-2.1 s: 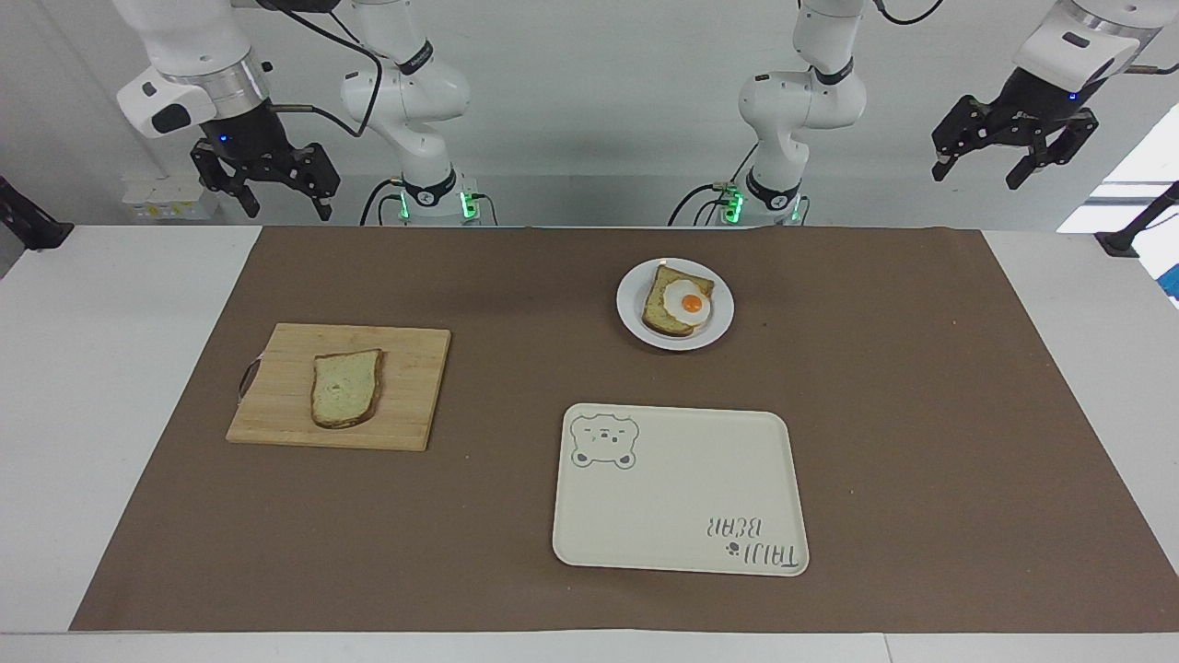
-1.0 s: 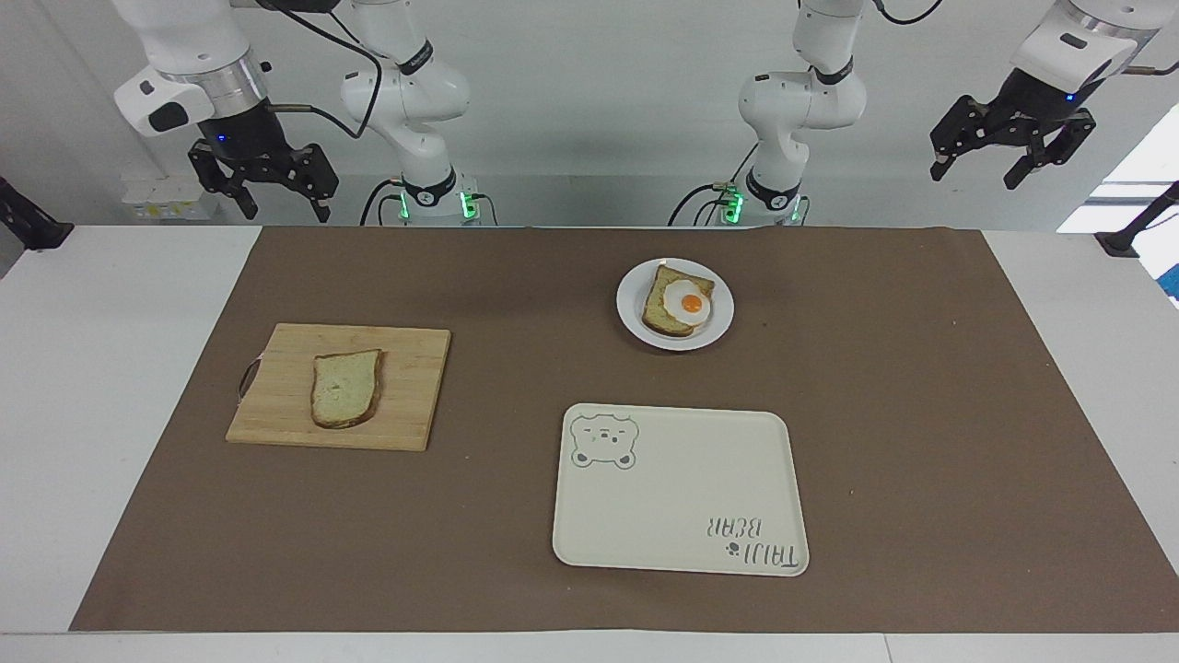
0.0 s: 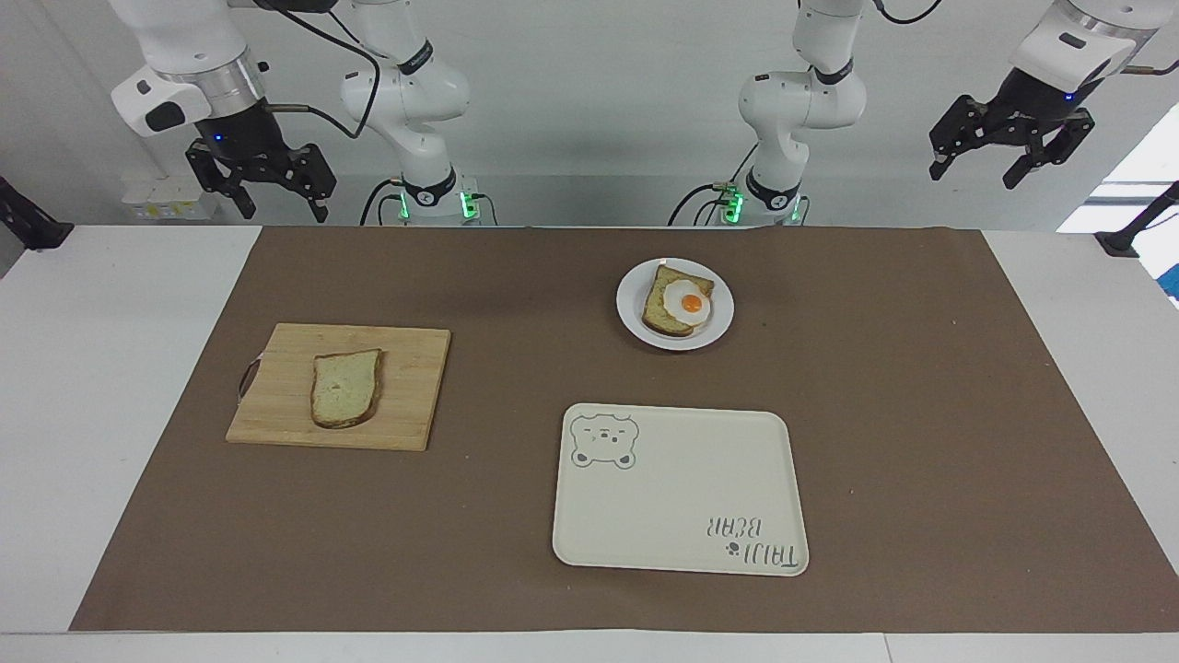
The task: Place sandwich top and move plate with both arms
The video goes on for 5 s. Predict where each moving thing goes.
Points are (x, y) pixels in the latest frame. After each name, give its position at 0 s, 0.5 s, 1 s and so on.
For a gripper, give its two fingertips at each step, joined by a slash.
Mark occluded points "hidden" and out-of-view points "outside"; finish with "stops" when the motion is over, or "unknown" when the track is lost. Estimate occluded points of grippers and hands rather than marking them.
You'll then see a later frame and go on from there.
left gripper: (249, 217)/(322, 221) (249, 217)/(322, 221) (249, 217)/(320, 221) (247, 217)/(319, 221) (247, 217)/(318, 221) (245, 218)/(317, 222) (250, 230)/(321, 233) (270, 268)/(338, 268) (283, 306)/(347, 303) (276, 351)/(336, 344) (285, 378)/(342, 369)

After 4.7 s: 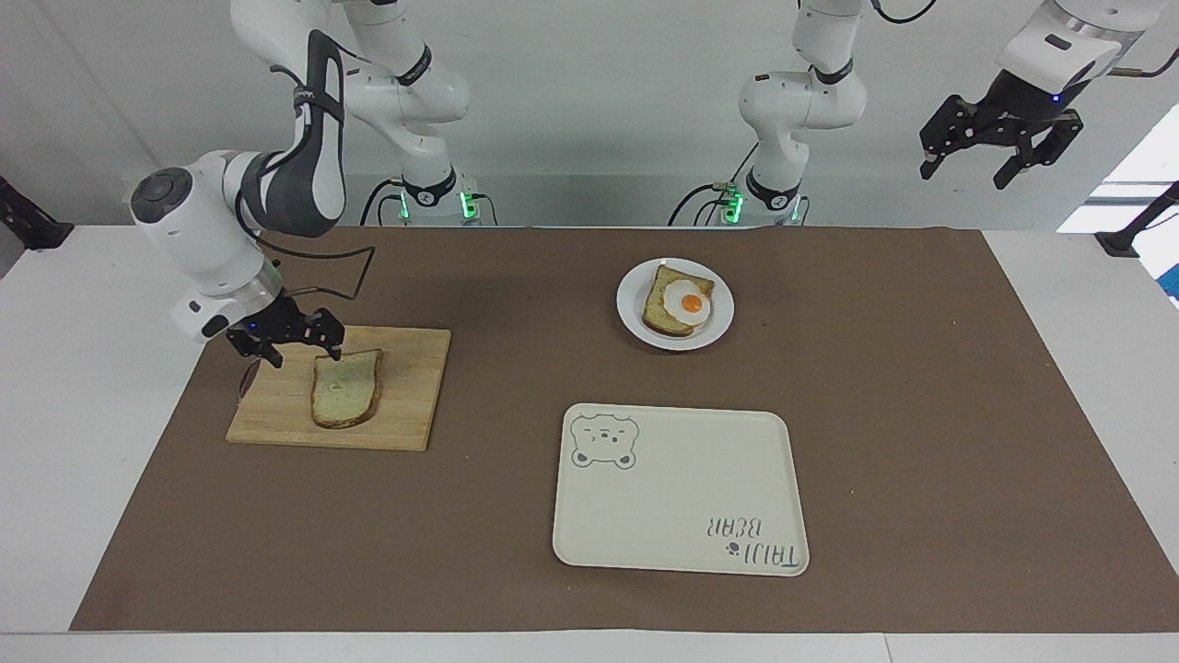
plain bread slice: (346, 387) (346, 387) (346, 387) (346, 387) (346, 387) (347, 386) (356, 374) (396, 353) (474, 335) (550, 318) (614, 303)
left gripper: (278, 367)/(337, 359) (290, 386)/(346, 377) (293, 392)/(347, 383) (305, 392)/(342, 386) (319, 391)/(332, 387) (323, 387)/(331, 383) (331, 374)/(339, 371) (370, 353)/(377, 350) (446, 334)/(454, 331) (522, 318)/(529, 314) (587, 301)/(594, 297)

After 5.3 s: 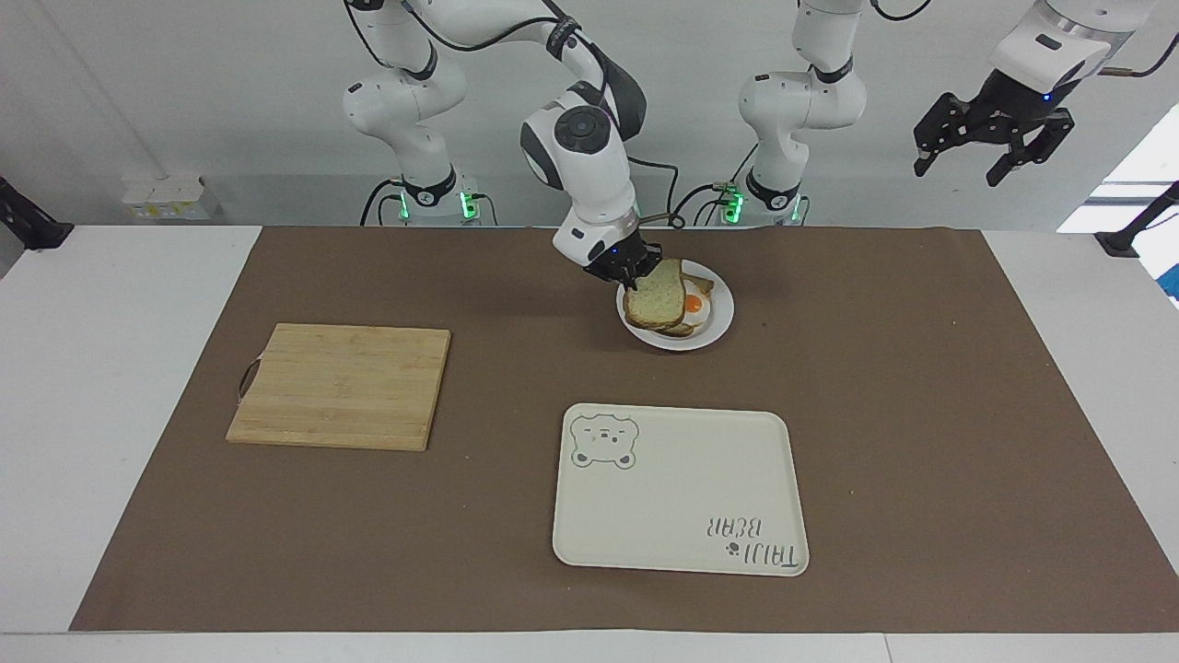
left gripper: (630, 289)/(637, 285) (652, 292)/(659, 287) (654, 297)/(662, 291) (645, 299)/(670, 293) (632, 300)/(681, 293) (594, 308)/(647, 306) (517, 306)/(572, 312) (452, 312)/(505, 325) (388, 299)/(445, 316) (349, 277)/(408, 293) (283, 255)/(347, 271)
right gripper: (919, 175)/(991, 184) (919, 175)/(991, 184) (919, 175)/(991, 184) (919, 174)/(990, 183) (917, 173)/(989, 182) (917, 171)/(989, 180) (914, 171)/(986, 180) (915, 170)/(987, 179) (910, 177)/(978, 188) (877, 205)/(932, 226) (828, 236)/(868, 263)

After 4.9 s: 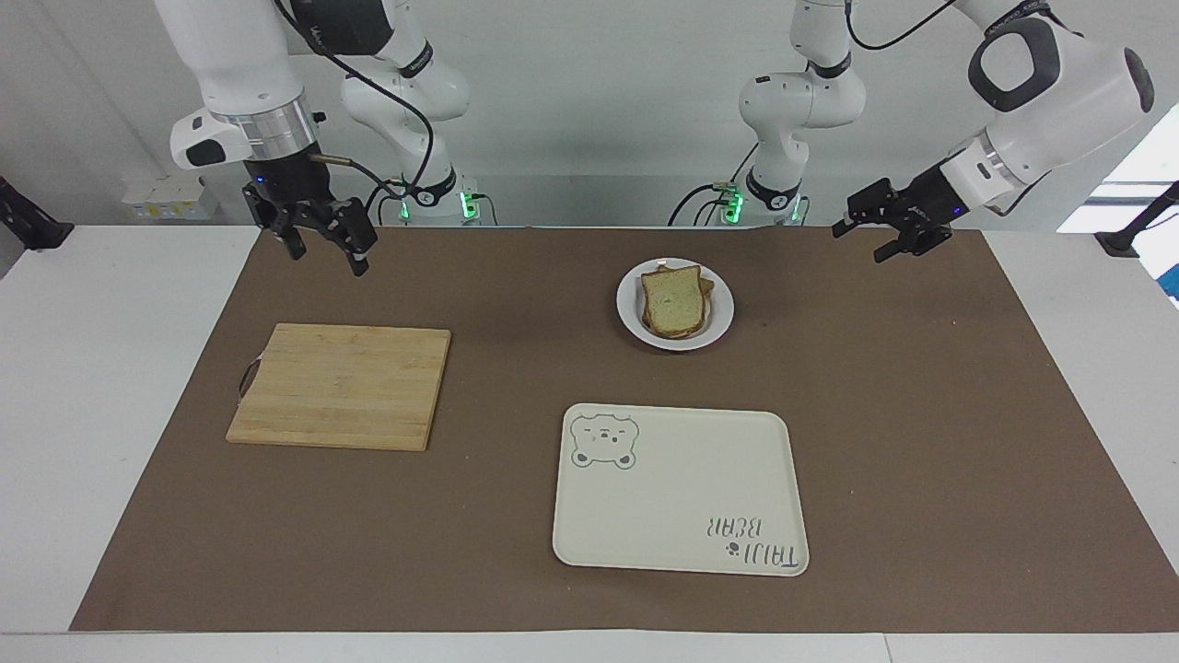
plain bread slice: (674, 300) (674, 300) (674, 300) (674, 300) (674, 300) (674, 300) (674, 300) (669, 297) (671, 304) (695, 351) (720, 414)
white plate with egg toast: (674, 304) (674, 304) (674, 304) (674, 304) (674, 304) (674, 304) (674, 304) (670, 302) (673, 308) (699, 357) (725, 419)
left gripper: (297, 258)/(359, 274) (216, 243)/(286, 255) (226, 229)/(298, 238) (245, 219)/(314, 226) stops
right gripper: (834, 234)/(877, 260) (797, 249)/(824, 279) (769, 270)/(787, 298) (731, 285)/(747, 309) (724, 292)/(737, 314) (722, 294)/(735, 313) (713, 295)/(726, 309) (715, 298)/(720, 306) (719, 302)/(725, 309) (748, 343)/(753, 350) (775, 398)/(780, 405)

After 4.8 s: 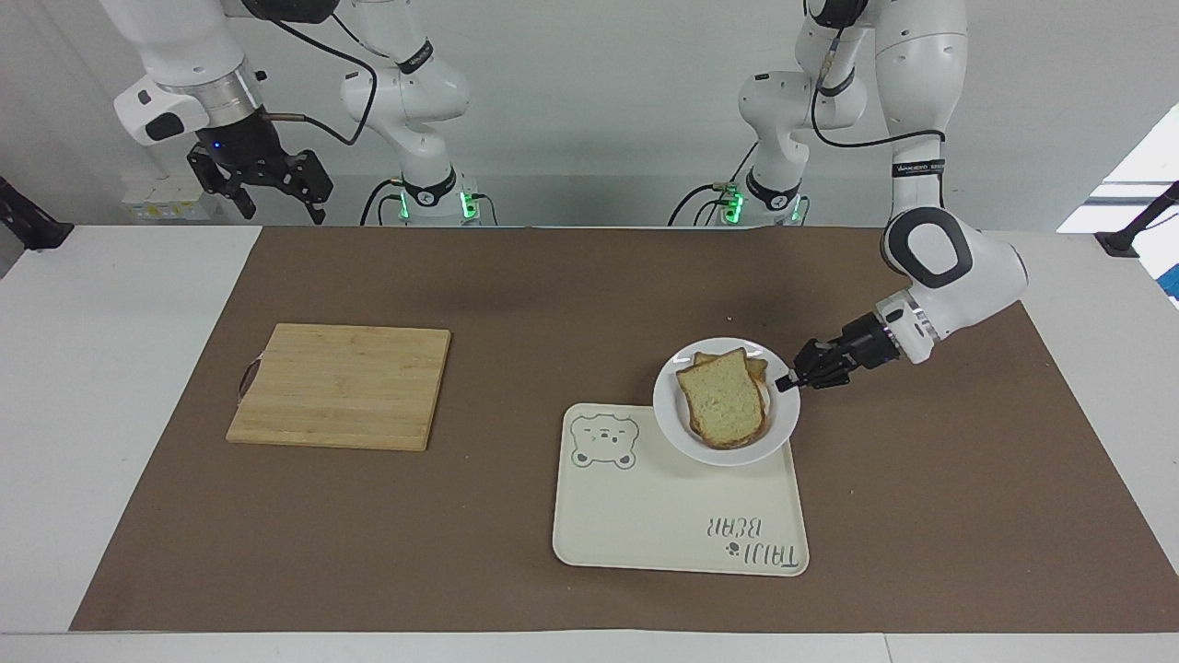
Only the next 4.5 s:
plain bread slice: (720, 396) (717, 455) (682, 467) (664, 467) stops
white plate with egg toast: (726, 402) (723, 457) (687, 467) (666, 468) stops
right gripper: (776, 381)/(781, 389) (773, 435)/(778, 442) (739, 447)/(744, 454) (715, 448)/(722, 455) (733, 424)/(776, 439) (808, 352)/(870, 369) (891, 248)/(967, 264) (932, 177)/(1007, 194) (938, 169)/(1015, 184) (941, 169)/(1019, 184)

